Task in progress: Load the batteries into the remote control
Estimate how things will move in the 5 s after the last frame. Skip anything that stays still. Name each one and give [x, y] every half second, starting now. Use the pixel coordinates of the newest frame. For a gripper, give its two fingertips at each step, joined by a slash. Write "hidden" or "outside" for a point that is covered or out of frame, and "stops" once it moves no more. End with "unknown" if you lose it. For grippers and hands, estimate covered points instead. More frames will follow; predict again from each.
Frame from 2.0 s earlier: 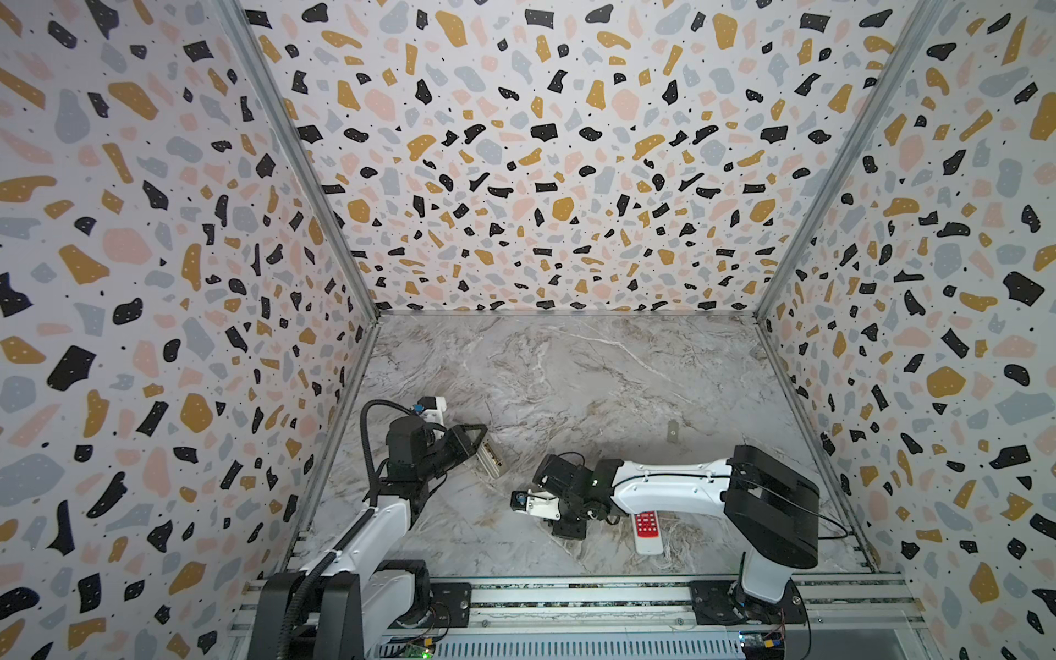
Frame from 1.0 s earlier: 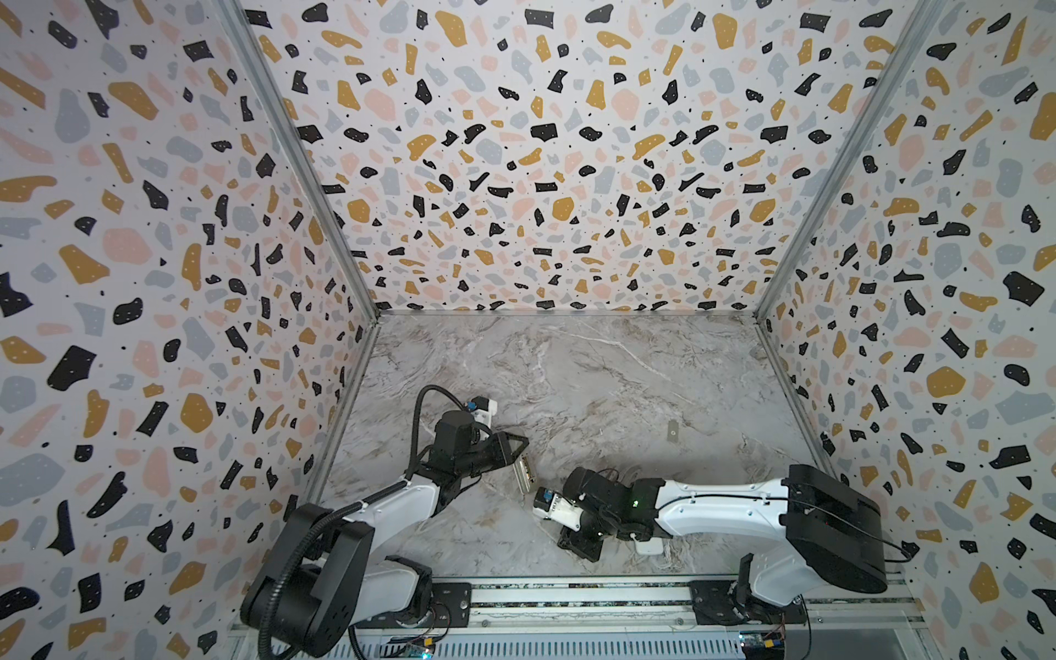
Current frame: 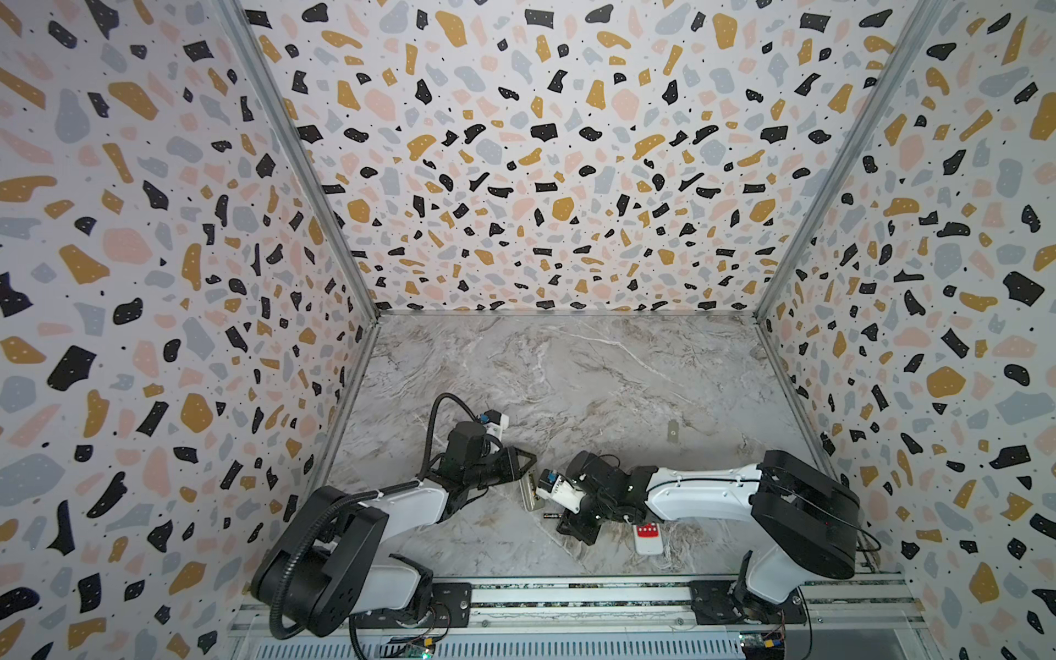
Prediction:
small dark battery: [551, 516] [553, 513] [553, 513] [554, 513] [553, 512] hidden hidden hidden hidden [529, 470] [531, 470]
robot's left gripper: [528, 458]/[533, 457] [531, 462]/[536, 461] [533, 466]/[538, 465] [533, 468]/[538, 467] [515, 460]/[521, 459] [507, 457]/[512, 456] [506, 458]/[511, 457] [508, 455]/[513, 454] [515, 448]/[519, 447] [520, 441]/[524, 441] [523, 441]/[526, 441]
robot's right gripper: [559, 531]/[563, 522] [559, 522]/[563, 515] [559, 513]/[563, 506] [553, 508]/[560, 497] [546, 500]/[557, 487] [543, 504]/[555, 492] [546, 508]/[552, 503] [554, 507]/[557, 504] [544, 470]/[547, 466] [526, 461]/[528, 457] [525, 453]/[528, 449]

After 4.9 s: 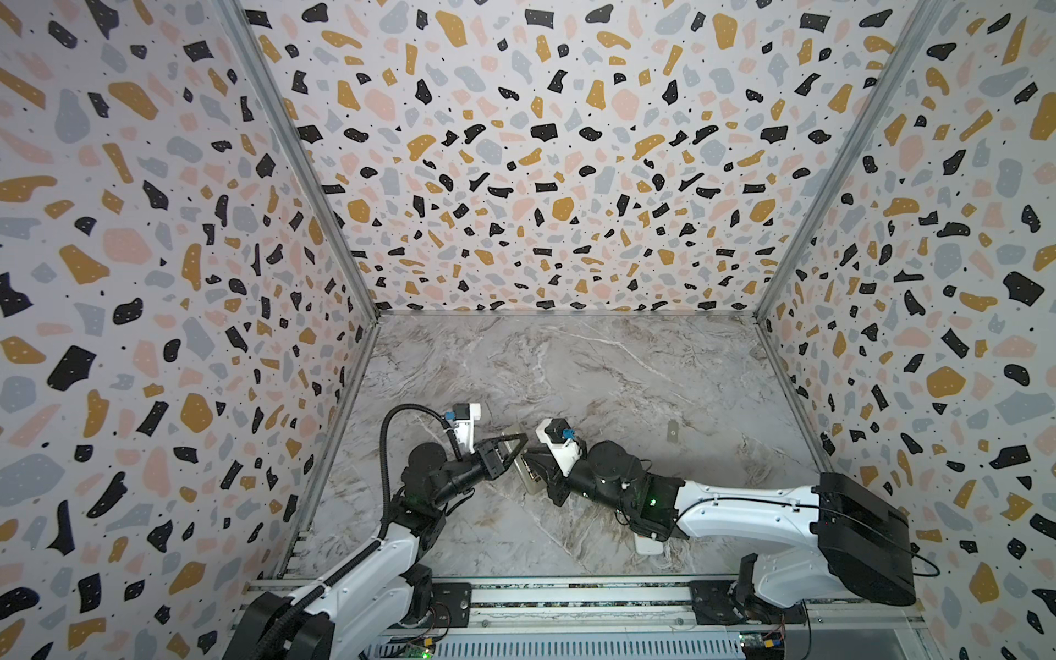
beige remote control: [526, 469] [526, 469] [528, 469] [528, 469] [528, 469] [528, 469] [530, 469] [535, 471] [540, 476] stops
robot's left gripper: [522, 441]/[525, 441] [524, 440]/[527, 441] [524, 441]/[526, 441] [523, 442]/[526, 442] [523, 441]/[525, 441] [523, 440]/[526, 441] [525, 442]/[527, 443] [535, 447]/[538, 448] [548, 461]/[550, 462] stops
robot's right gripper: [525, 454]/[528, 450] [524, 452]/[528, 448] [523, 456]/[527, 452] [523, 456]/[526, 452] [522, 461]/[528, 453] [519, 470]/[532, 453] [528, 471]/[542, 451] [547, 479]/[555, 450] [554, 488]/[555, 458] [553, 500]/[551, 469] [553, 499]/[550, 472]

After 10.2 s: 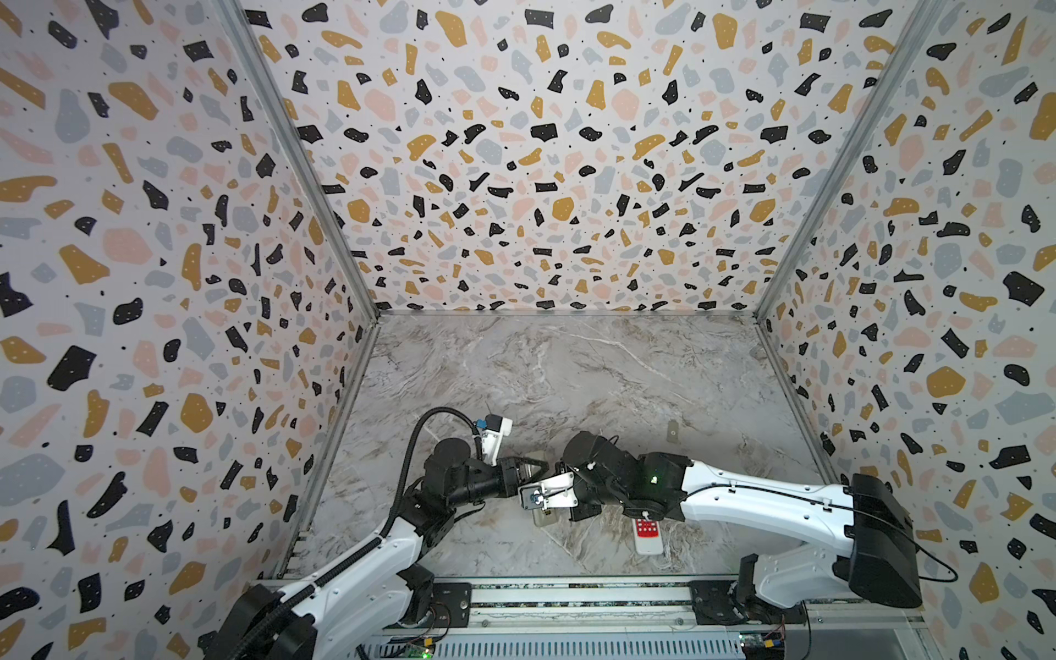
beige remote control: [540, 497] [540, 495] [539, 493] [538, 491] [538, 490] [536, 491] [535, 495] [535, 495] [541, 474] stops
robot's left gripper: [543, 468]/[547, 468] [543, 466]/[546, 466] [541, 467]/[544, 466] [541, 465]/[544, 465] [539, 464]/[542, 463] [539, 464]/[542, 464] [537, 469]/[540, 469] [538, 467]/[541, 468] [541, 453]/[544, 455] [537, 445]/[541, 446] [536, 441]/[540, 442]
robot's right gripper: [547, 492]/[546, 486] [546, 490]/[545, 484] [544, 491]/[543, 485] [544, 492]/[543, 483] [542, 488]/[542, 482] [541, 491]/[540, 484] [539, 495]/[539, 490] [538, 501]/[537, 498] [556, 490]/[557, 470] [624, 411]/[653, 393] [651, 425]/[688, 414]

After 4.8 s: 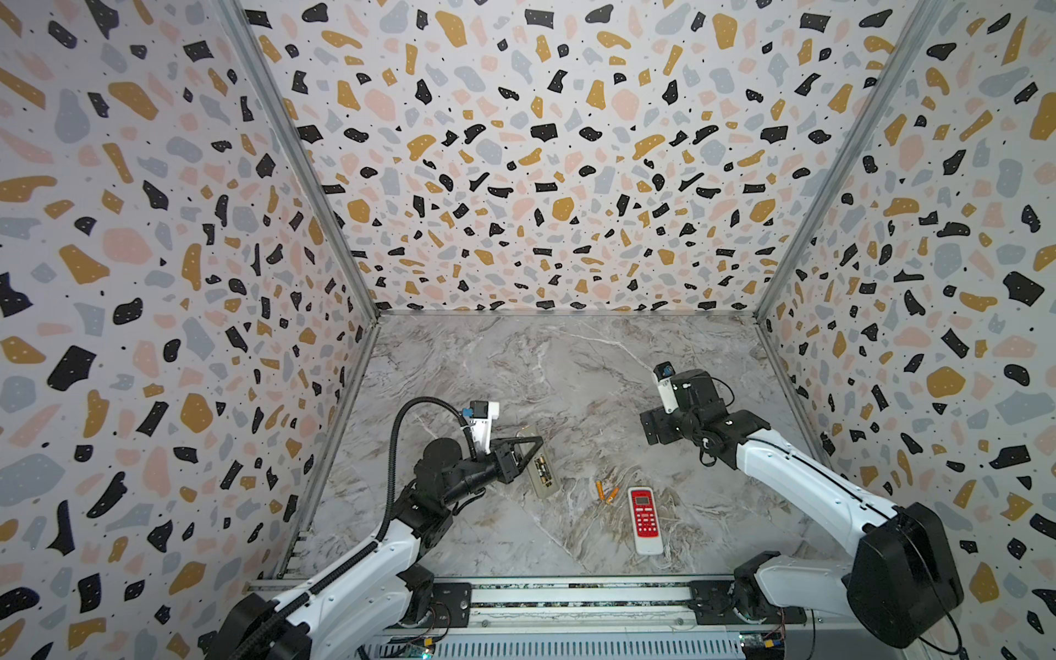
robot's right gripper: [644, 420]/[680, 407] [650, 435]/[686, 425] [655, 434]/[680, 428] [657, 433]/[675, 428] [661, 431]/[680, 427] [661, 432]/[677, 428] [666, 432]/[681, 429] [670, 427]/[686, 424] [668, 433]/[685, 431] [666, 431]/[682, 429] [645, 427]/[658, 423]

